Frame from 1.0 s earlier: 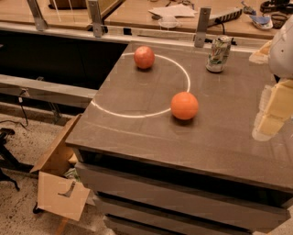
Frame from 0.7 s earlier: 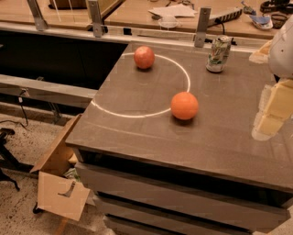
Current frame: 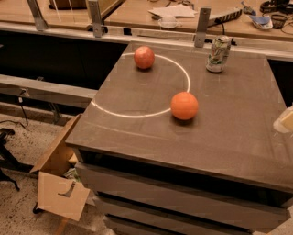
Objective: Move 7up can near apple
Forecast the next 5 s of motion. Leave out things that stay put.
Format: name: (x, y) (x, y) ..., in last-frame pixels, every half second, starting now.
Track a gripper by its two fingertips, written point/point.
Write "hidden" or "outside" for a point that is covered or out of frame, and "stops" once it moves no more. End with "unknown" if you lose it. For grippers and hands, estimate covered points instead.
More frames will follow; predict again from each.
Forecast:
7up can: (218, 54) (218, 54) (218, 54) (218, 54) (218, 54) (218, 54) (218, 54) (215, 51) (209, 44) (193, 41) (176, 48)
robot gripper with beige fingers: (277, 126)/(291, 57) (273, 105)/(291, 52) (257, 87)/(287, 53) (242, 78)/(273, 58) (225, 71)/(253, 59) (211, 69)/(233, 57) (200, 64)/(218, 51) (194, 54)/(207, 46) (194, 41)/(203, 35) (181, 37)/(189, 31) (164, 43)/(173, 37)

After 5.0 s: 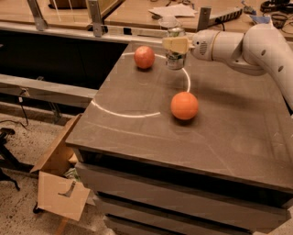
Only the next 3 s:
7up can: (176, 48) (170, 50) (165, 52) (161, 53) stops
robot gripper with beige fingers: (164, 43)/(173, 37) (159, 46)/(168, 39) (154, 49)/(163, 42) (150, 51)/(160, 44) (148, 51)/(161, 42) (175, 49)/(190, 39) (201, 47)/(218, 36)

